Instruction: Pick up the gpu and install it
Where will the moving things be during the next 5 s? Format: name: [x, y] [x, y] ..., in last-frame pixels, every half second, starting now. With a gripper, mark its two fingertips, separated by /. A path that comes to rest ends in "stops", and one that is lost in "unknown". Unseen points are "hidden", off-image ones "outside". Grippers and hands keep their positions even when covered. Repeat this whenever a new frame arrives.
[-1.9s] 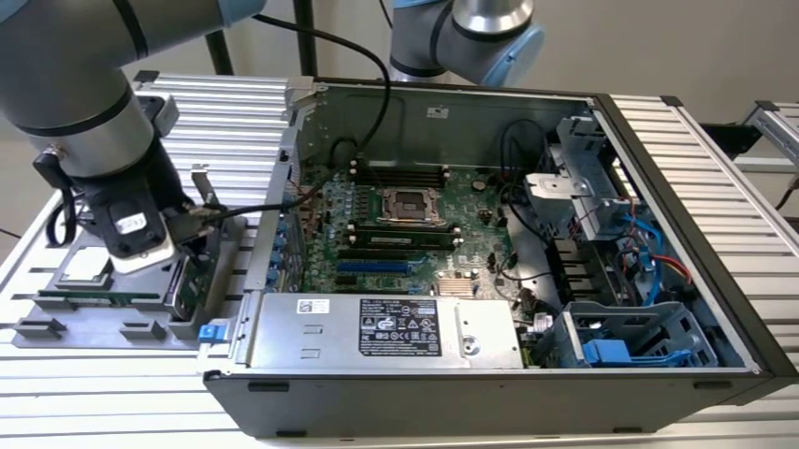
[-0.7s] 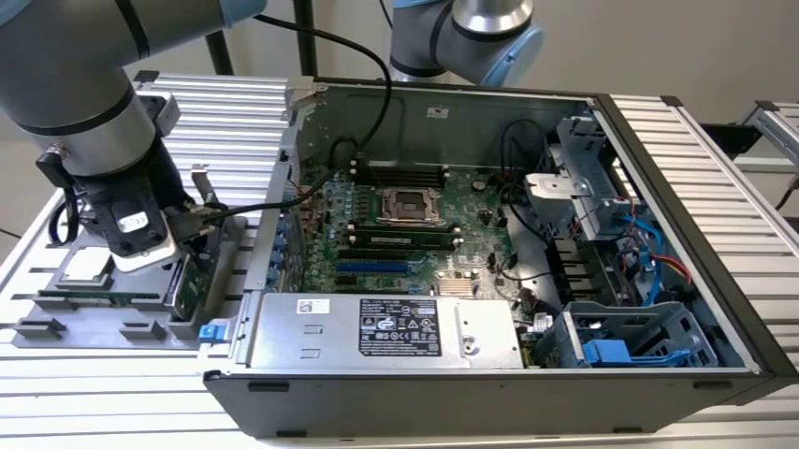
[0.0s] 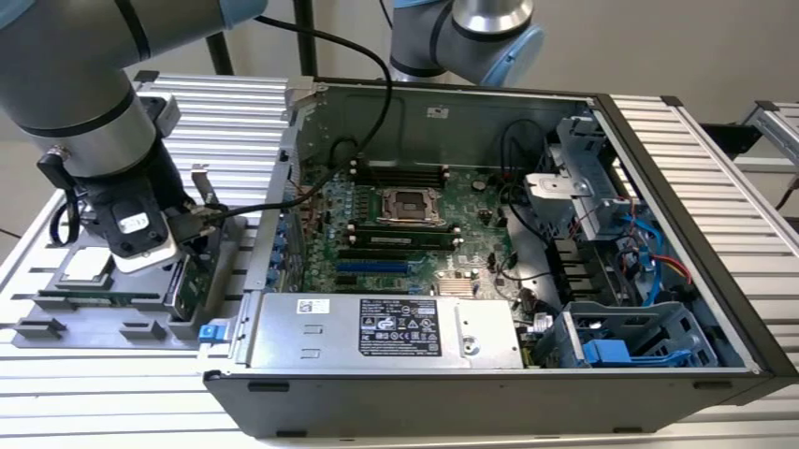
gripper: [226, 260]/[150, 257] [226, 260]/[150, 258] [226, 260]/[150, 258] [226, 260]/[150, 258] [226, 260]/[150, 258] [226, 260]/[150, 258] [192, 265]/[192, 265] stops

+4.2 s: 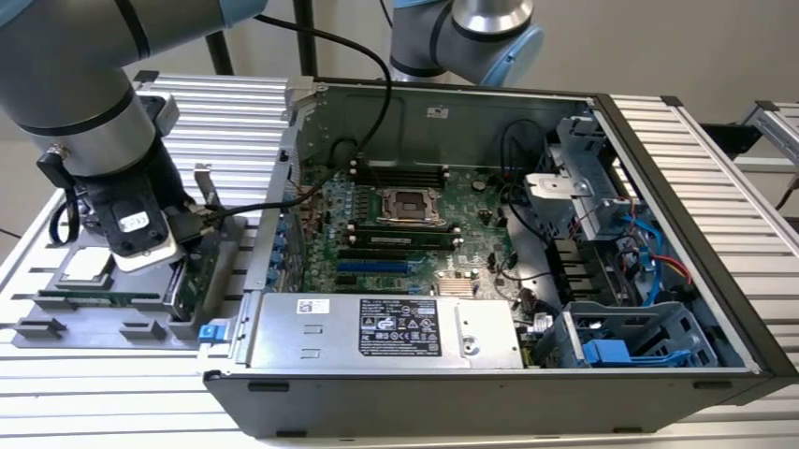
green graphics card: [196, 258] [195, 257] [194, 255] [194, 254] [193, 252] [193, 251] [193, 250] [192, 249] [192, 247] stops
gripper: [192, 264]/[192, 264] [191, 262]/[191, 262] [190, 261]/[190, 261] [189, 259]/[189, 259] [189, 259]/[189, 259] [188, 258]/[188, 258] [188, 257]/[188, 257] [188, 256]/[188, 256] [186, 254]/[186, 254] stops

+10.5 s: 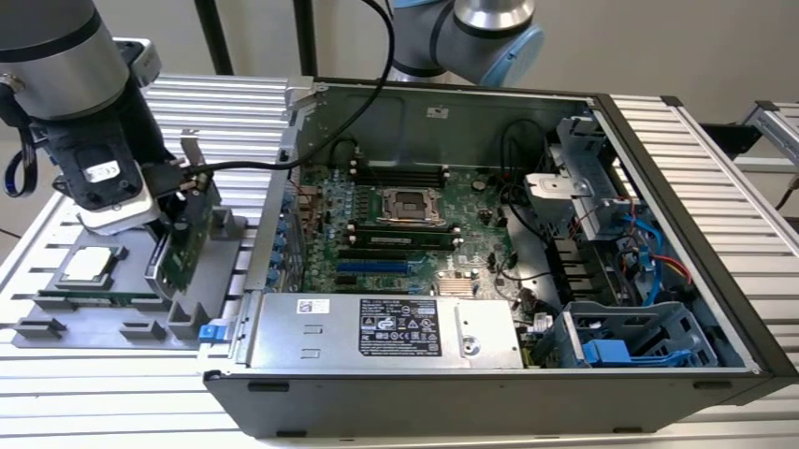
green graphics card: [182, 227] [182, 226] [182, 225] [181, 223] [179, 220] [178, 216] [176, 212] [174, 209] [173, 205] [171, 201] [169, 197]
gripper: [177, 237]/[177, 237] [177, 236]/[177, 236] [176, 234]/[176, 234] [175, 232]/[175, 232] [173, 230]/[173, 230] [172, 226]/[172, 226] [170, 223]/[170, 223] [168, 220]/[168, 220] [166, 215]/[166, 215] [164, 212]/[164, 212] [162, 208]/[162, 208]

